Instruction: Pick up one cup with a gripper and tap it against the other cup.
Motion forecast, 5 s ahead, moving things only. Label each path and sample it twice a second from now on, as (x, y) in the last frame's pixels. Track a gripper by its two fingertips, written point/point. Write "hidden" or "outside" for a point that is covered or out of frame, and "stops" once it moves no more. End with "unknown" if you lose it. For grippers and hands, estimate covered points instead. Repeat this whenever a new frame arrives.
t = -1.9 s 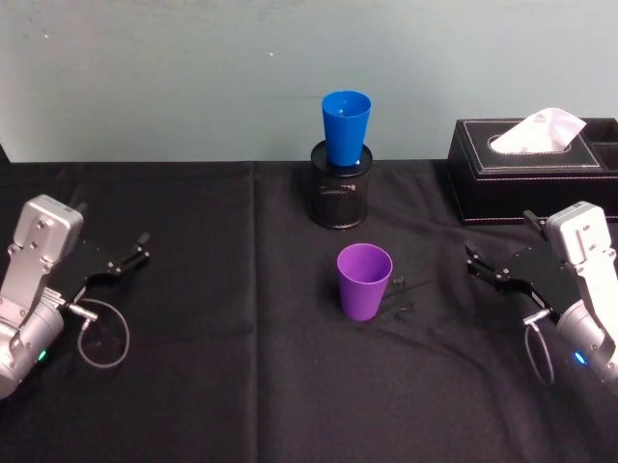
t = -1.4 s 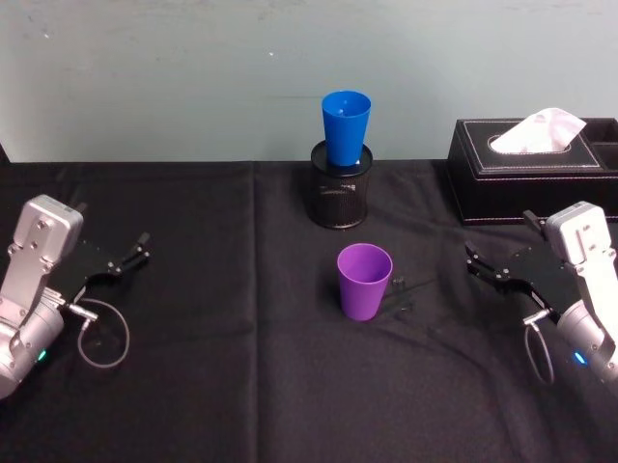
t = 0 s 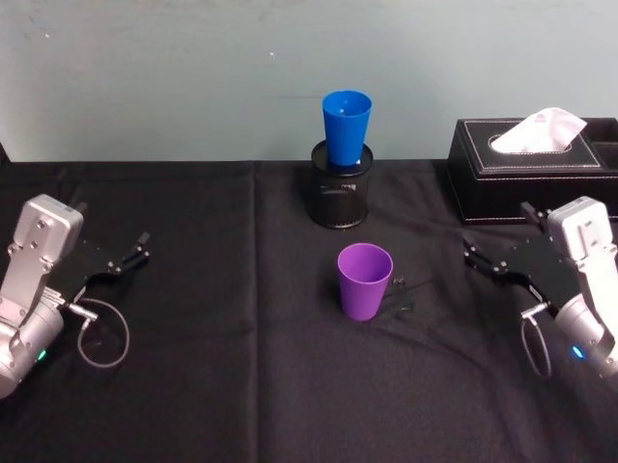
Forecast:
purple plastic cup: (363, 280) (363, 280) (363, 280) (363, 280) (363, 280) (363, 280) (363, 280) (364, 280) (364, 271) (365, 249) (366, 227)
robot's right gripper: (468, 238)/(523, 208) (451, 245)/(505, 216) (387, 307)/(431, 271) (364, 310)/(405, 272) (350, 296)/(391, 259) (340, 283)/(382, 248) (335, 281)/(377, 248) (336, 285)/(377, 252) (339, 282)/(372, 255) (343, 277)/(374, 253) (346, 235)/(377, 211)

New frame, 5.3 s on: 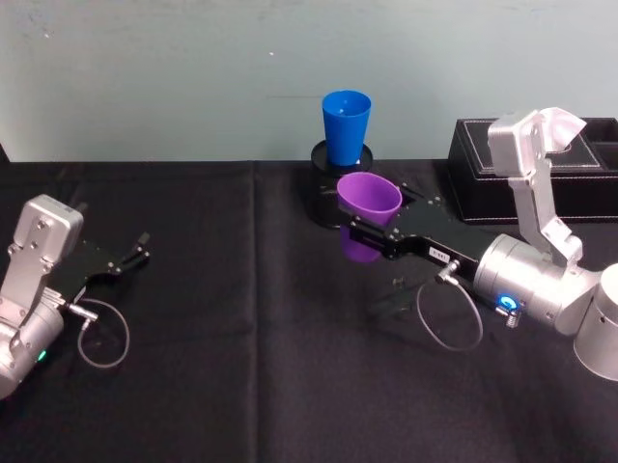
purple plastic cup: (367, 214) (366, 207) (366, 200) (365, 195) (365, 195) (365, 195) (365, 195) (365, 195) (365, 195) (360, 200) (356, 200)
robot's right gripper: (343, 213)/(374, 189) (340, 191)/(373, 166) (340, 192)/(372, 167) (340, 192)/(373, 167) (340, 192)/(372, 167) (340, 192)/(372, 167) (340, 192)/(372, 167) (340, 192)/(372, 167) (340, 192)/(372, 167) (340, 192)/(372, 167) (330, 204)/(361, 181)

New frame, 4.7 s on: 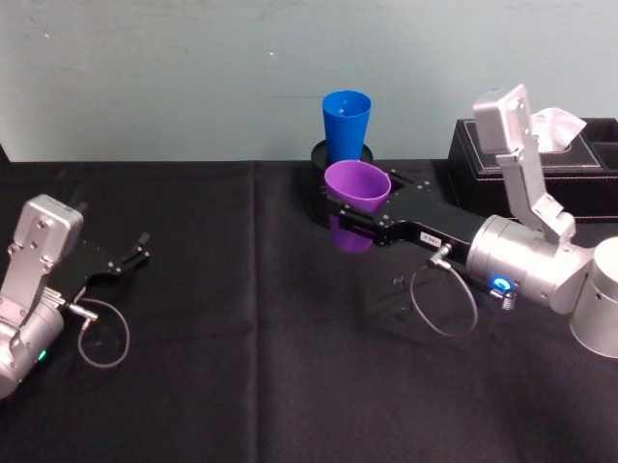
purple plastic cup: (355, 204) (356, 196) (355, 176) (359, 158) (358, 146) (358, 137) (358, 131) stops
robot's right gripper: (332, 201)/(363, 175) (333, 190)/(364, 169) (333, 170)/(364, 150) (338, 152)/(369, 134) (337, 139)/(369, 122) (337, 126)/(368, 110) stops

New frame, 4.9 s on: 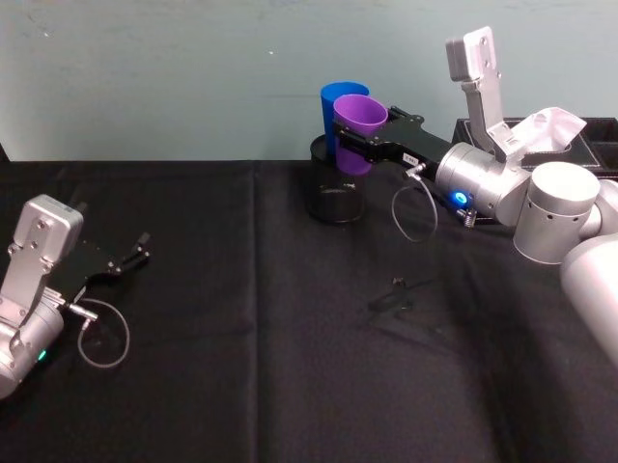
purple plastic cup: (358, 132) (358, 132) (358, 132) (358, 132) (358, 133) (353, 133) (351, 124) (355, 148) (350, 217) (348, 251) (351, 268)
robot's right gripper: (337, 125)/(368, 110) (337, 125)/(368, 110) (337, 125)/(368, 110) (337, 125)/(368, 110) (337, 125)/(368, 110) (329, 131)/(360, 115) (329, 119)/(360, 101) (332, 145)/(362, 123) (327, 217)/(354, 190) (324, 254)/(350, 227) (329, 270)/(355, 244)

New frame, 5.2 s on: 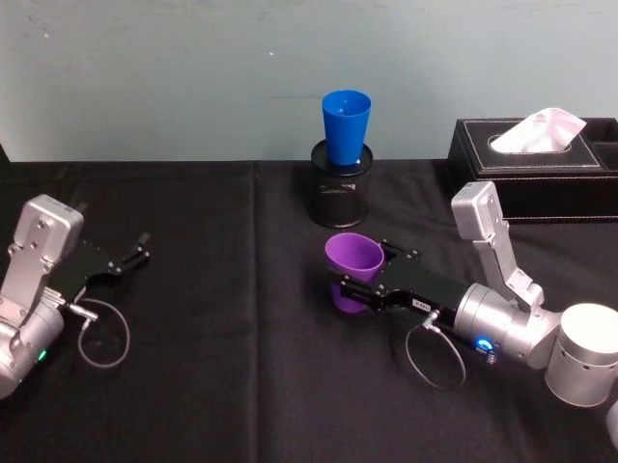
robot's right gripper: (332, 271)/(358, 245) (336, 271)/(363, 246) (336, 272)/(363, 247) (336, 272)/(363, 247) (332, 278)/(368, 244) (333, 272)/(370, 238) (359, 209)/(407, 180) (410, 209)/(467, 196) (411, 216)/(467, 205) stops

